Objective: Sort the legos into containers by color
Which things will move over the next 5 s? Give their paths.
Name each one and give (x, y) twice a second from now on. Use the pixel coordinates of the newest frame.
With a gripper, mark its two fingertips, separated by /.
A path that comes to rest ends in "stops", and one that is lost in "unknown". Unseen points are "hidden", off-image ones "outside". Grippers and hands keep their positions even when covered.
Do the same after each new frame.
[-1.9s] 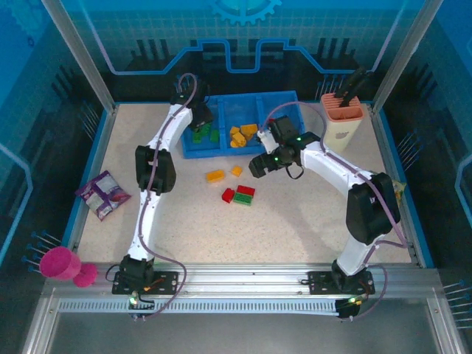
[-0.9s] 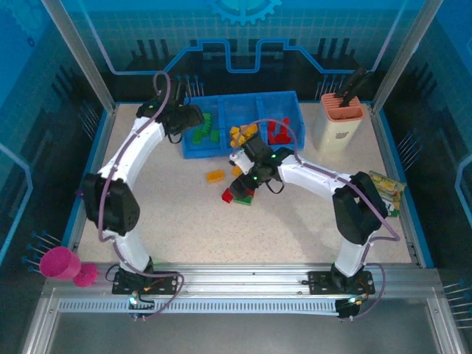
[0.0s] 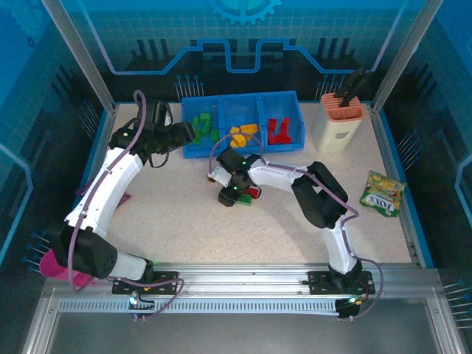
robot's left gripper: (174, 141)/(190, 134) (176, 172)/(192, 167) (212, 202)/(230, 199) (235, 198)/(254, 203) (233, 193)/(251, 203) (230, 192)/(251, 202) (234, 196)/(254, 205) (232, 198)/(248, 202) (225, 194)/(241, 197) (204, 141)/(220, 139) (196, 121)/(210, 118)
robot's right gripper: (225, 202)/(231, 192) (234, 174)/(240, 166) (275, 119)/(283, 114) (273, 120)/(282, 114) (271, 119)/(285, 110) (270, 120)/(284, 109) (271, 117)/(286, 107) (273, 122)/(288, 112) (278, 122)/(296, 112) (266, 177)/(283, 166) (253, 200)/(267, 184)

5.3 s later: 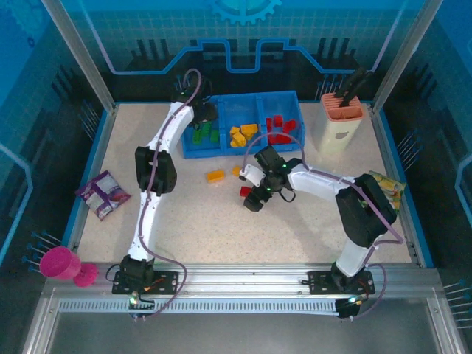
long red lego brick: (249, 192) (249, 194) (249, 195) (267, 148) (281, 113) hidden hidden hidden hidden hidden hidden
robot's left gripper: (196, 121)/(210, 117) (194, 122)/(210, 117) (191, 112)/(209, 106) (172, 137)/(192, 132) (173, 180)/(194, 174) (181, 192)/(202, 185) (193, 179)/(214, 175) (203, 180)/(223, 176) (205, 181)/(223, 177) (205, 181)/(217, 178) (204, 180)/(221, 176)
robot's right gripper: (248, 204)/(260, 186) (245, 203)/(253, 186) (250, 202)/(253, 195) (278, 152)/(283, 147) (278, 119)/(284, 116) (281, 117)/(286, 113) (275, 123)/(285, 116) (274, 113)/(284, 104) stops

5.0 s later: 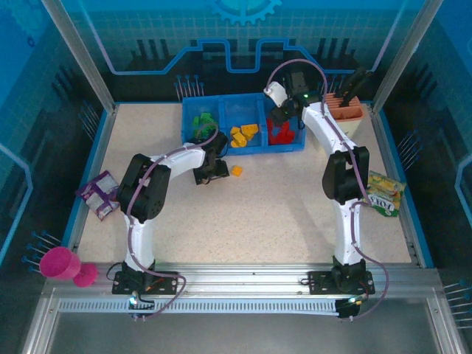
robot's left gripper: (204, 180)/(221, 176) (203, 180)/(218, 171) (202, 179)/(213, 172) (203, 177)/(209, 174) (218, 150)/(225, 147) (244, 117)/(251, 115) (241, 122)/(248, 121) (238, 125)/(250, 122) (231, 104)/(245, 99) (195, 84)/(217, 80) (154, 110)/(179, 105)
robot's right gripper: (273, 117)/(285, 105) (273, 122)/(284, 110) (274, 123)/(285, 112) (275, 123)/(287, 111) (282, 142)/(298, 132) (268, 184)/(289, 171) (254, 193)/(275, 181) (241, 180)/(260, 166) (233, 183)/(248, 167) (230, 180)/(243, 163) (234, 178)/(241, 168)

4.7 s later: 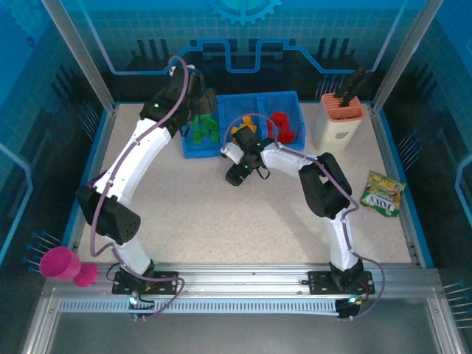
robot's left gripper: (185, 101)/(208, 97) (130, 117)/(158, 110) (114, 148)/(146, 143) (112, 153)/(145, 149) (104, 161)/(139, 152) (99, 173)/(134, 160) (108, 174)/(141, 162) (130, 173)/(160, 166) (133, 180)/(160, 174) (154, 170)/(178, 169) (155, 166)/(179, 166)
robot's right gripper: (231, 180)/(243, 165) (234, 178)/(239, 171) (246, 174)/(250, 169) (239, 118)/(244, 113) (238, 125)/(243, 121) (233, 124)/(239, 120) (232, 126)/(240, 121) (245, 121)/(266, 104) (291, 177)/(318, 168) (298, 172)/(326, 166) (303, 172)/(328, 167)

